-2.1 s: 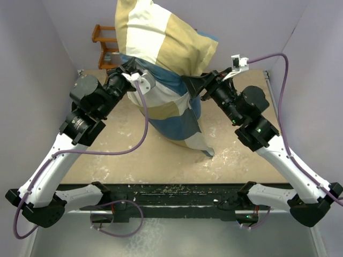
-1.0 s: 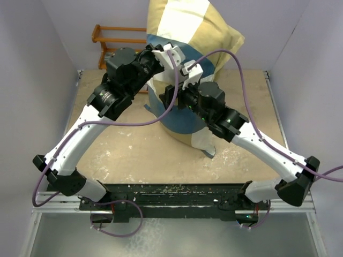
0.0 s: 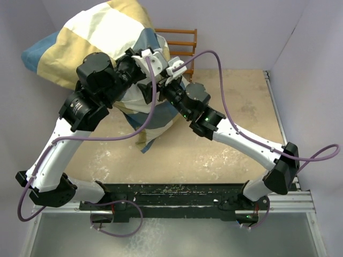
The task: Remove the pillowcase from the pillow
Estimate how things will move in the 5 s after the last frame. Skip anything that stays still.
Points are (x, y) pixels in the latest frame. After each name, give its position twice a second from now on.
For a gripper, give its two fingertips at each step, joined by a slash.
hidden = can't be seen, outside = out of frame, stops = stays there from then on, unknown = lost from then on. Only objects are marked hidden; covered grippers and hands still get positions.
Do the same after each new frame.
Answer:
pillow in checked pillowcase: (115, 69) (121, 66) (127, 63) (136, 67) (142, 71) (146, 74) (104, 79) (80, 94) (96, 103) (103, 107) (106, 110)
robot's left gripper: (146, 50)/(146, 50) (158, 50)/(158, 50) (172, 53)/(172, 53) (169, 57)/(169, 57) (152, 41)/(152, 41) (152, 39)/(152, 39) (77, 20)/(77, 20) (106, 10)/(106, 10) (88, 61)/(103, 77) (67, 88)/(86, 97) (72, 81)/(90, 88)
robot's right gripper: (139, 83)/(159, 70) (134, 82)/(153, 66) (141, 78)/(157, 67) (164, 77)/(164, 77) (179, 81)/(179, 81) (194, 88)/(194, 88) (217, 103)/(217, 103) (184, 77)/(196, 73) (173, 87)/(189, 80) (174, 95)/(189, 87) (175, 100)/(189, 92)

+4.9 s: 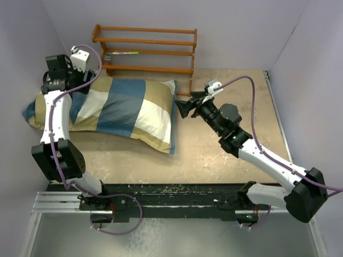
pillow in checked pillowcase: (106, 110) (106, 109) (106, 109) (113, 100) (138, 72) (151, 80) (161, 89) (162, 92) (169, 90) (164, 94) (163, 98)
robot's left gripper: (70, 80)/(88, 86) (76, 80)/(84, 83) (67, 80)/(77, 84) (88, 72)/(88, 72) (170, 42)/(170, 42) (176, 55)/(176, 55) (190, 59)/(190, 59) (188, 60)/(188, 60) (181, 60)/(181, 60) stops
robot's right gripper: (175, 100)/(189, 92) (175, 100)/(188, 93) (175, 100)/(188, 93) (176, 95)/(188, 88) (167, 87)/(182, 77) (168, 86)/(188, 77) (172, 75)/(192, 68) (169, 68)/(184, 64) (184, 57)/(200, 54) (177, 56)/(193, 50) (181, 60)/(198, 52)

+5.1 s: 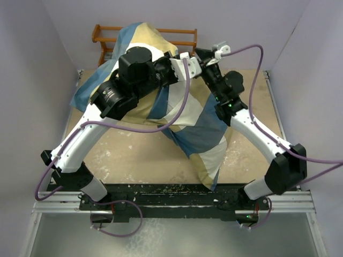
pillow in checked pillowcase: (163, 99) (160, 97) (191, 102) (199, 104) (188, 99) (178, 98) (169, 100) (165, 99) (160, 89) (156, 80) (155, 77)
robot's left gripper: (182, 61)/(182, 61) (176, 52)/(181, 63) (166, 51)/(181, 74) (172, 48)/(187, 67) (175, 41)/(188, 55) (179, 45)/(179, 45) (170, 45)/(170, 45) (173, 46)/(173, 46) (176, 46)/(176, 46) (182, 48)/(182, 48) (181, 50)/(181, 50)
robot's right gripper: (178, 56)/(194, 48) (179, 44)/(180, 44) (197, 39)/(197, 39) (196, 39)/(197, 39) (188, 44)/(188, 44) (183, 51)/(183, 51) (189, 75)/(201, 65) (169, 74)/(182, 63) (166, 70)/(179, 57) (165, 56)/(180, 41) (172, 57)/(173, 57)

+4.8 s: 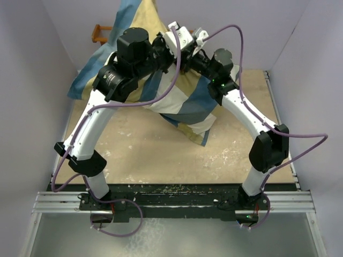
pillow in checked pillowcase: (154, 76) (157, 87) (158, 101) (160, 116) (167, 125) (175, 125) (166, 119) (142, 107) (142, 100) (143, 92) (143, 91)
robot's left gripper: (181, 49)/(181, 49) (167, 36)/(167, 36) (159, 37)/(159, 37) (157, 35)/(158, 36) (163, 45)/(163, 45) (157, 47)/(157, 47) (158, 62)/(158, 62) (128, 47)/(128, 47) (144, 38)/(144, 38) (150, 40)/(150, 40) (155, 40)/(156, 42)
robot's right gripper: (168, 54)/(169, 53) (188, 66)/(188, 65) (177, 89)/(177, 88) (157, 104)/(157, 103) (171, 107)/(171, 106) (179, 103)/(179, 102) (192, 111)/(193, 111) (184, 92)/(198, 79) (150, 75)/(164, 62) (139, 68)/(154, 53) (145, 56)/(145, 56)

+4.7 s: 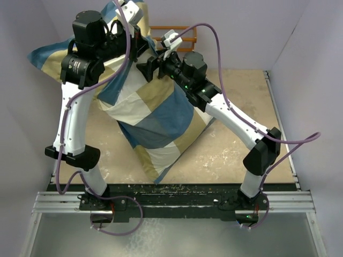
pillow in checked pillowcase: (137, 91) (148, 91) (154, 92) (148, 92) (144, 96) (129, 95) (146, 102) (157, 103) (167, 102) (165, 102) (161, 102)
robot's left gripper: (153, 42)/(153, 42) (132, 21)/(153, 41) (94, 12)/(120, 33) (118, 16)/(136, 33) (120, 23)/(120, 23) (104, 4)/(104, 4) outside (73, 3)/(101, 22) (69, 31)/(94, 46) (81, 51)/(88, 53) (79, 44)/(82, 47)
robot's right gripper: (137, 65)/(152, 53) (157, 59)/(158, 59) (167, 67)/(168, 66) (155, 77)/(156, 77) (154, 80)/(154, 79) (161, 86)/(161, 86) (177, 109)/(177, 109) (181, 89)/(181, 89) (182, 90)/(183, 90) (180, 93)/(181, 92) (180, 92)/(180, 92)

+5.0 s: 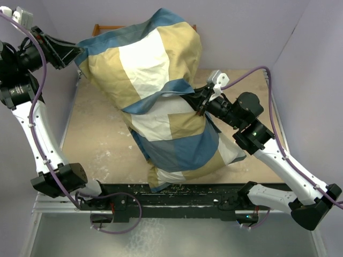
pillow in checked pillowcase: (161, 102) (161, 102) (159, 100) (150, 98) (155, 112) (159, 114) (163, 116) (164, 117) (162, 117) (156, 112) (143, 100)
robot's left gripper: (79, 44)/(83, 47) (78, 48)/(84, 51) (77, 41)/(77, 41) (62, 19)/(62, 19) (83, 37)/(83, 37) (78, 35)/(101, 50) (112, 54)/(128, 82) (130, 70)/(138, 89) (128, 62)/(129, 64) (129, 58)/(129, 58) (130, 44)/(130, 45)
robot's right gripper: (180, 92)/(180, 92) (178, 94)/(179, 93) (178, 94)/(179, 94) (177, 95)/(177, 94) (178, 116)/(178, 116) (176, 94)/(177, 94) (175, 88)/(175, 88) (169, 87)/(170, 87) (161, 92)/(161, 91) (163, 94)/(164, 94) (143, 102)/(144, 102)

